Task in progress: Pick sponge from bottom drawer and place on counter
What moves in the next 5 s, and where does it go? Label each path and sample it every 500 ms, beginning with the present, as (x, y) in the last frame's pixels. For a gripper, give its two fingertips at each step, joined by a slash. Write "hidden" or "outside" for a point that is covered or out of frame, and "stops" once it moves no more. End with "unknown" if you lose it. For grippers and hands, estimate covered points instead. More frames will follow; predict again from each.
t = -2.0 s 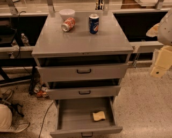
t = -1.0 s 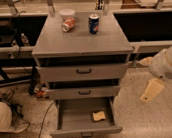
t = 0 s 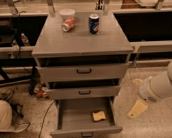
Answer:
robot gripper: (129, 116)/(132, 81) (123, 120)/(129, 88) (117, 121)/(125, 94) (110, 121)/(119, 96) (109, 123)/(118, 99) (106, 124)/(114, 101) (103, 123)/(110, 101) (100, 122)/(107, 102) (98, 122)/(105, 103) (98, 122)/(105, 103) (98, 122)/(106, 104)

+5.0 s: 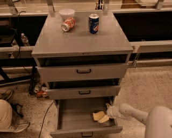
yellow sponge: (99, 116) (99, 116) (99, 116) (99, 116) (99, 116) (99, 115) (100, 114) (102, 111) (103, 110) (105, 108) (113, 104)
robot gripper: (98, 122)/(106, 104) (99, 123)/(107, 106) (98, 123)/(106, 107) (98, 122)/(105, 108) (98, 120)/(103, 110) (98, 119)/(102, 110) (99, 118)/(103, 109) (102, 115)/(105, 106) (103, 114)/(106, 105) (106, 112)/(108, 102) (112, 108)/(117, 98)

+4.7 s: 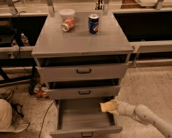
yellow sponge: (107, 107) (116, 102) (119, 100) (119, 100) (123, 95) (129, 87) (135, 77) (135, 74) (133, 66) (131, 58) (128, 54)
robot gripper: (108, 111)/(110, 101) (115, 106)/(120, 96) (117, 104)/(123, 94) (117, 104)/(124, 94) (121, 99)/(128, 89) (126, 91)/(135, 81) (131, 81)/(142, 71) (131, 78)/(142, 68) (130, 71)/(141, 60) (128, 63)/(139, 52) (125, 59)/(136, 47)

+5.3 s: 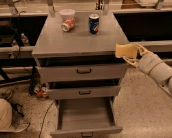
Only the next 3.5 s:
yellow sponge: (126, 51) (124, 41) (123, 32) (118, 30) (114, 28) (111, 27) stops
robot gripper: (123, 57)/(134, 44) (121, 46)/(132, 33) (119, 38)/(130, 25) (115, 36)/(126, 23) (112, 33)/(121, 21) (109, 32)/(117, 20) (109, 32)/(117, 20) (108, 32)/(118, 18)

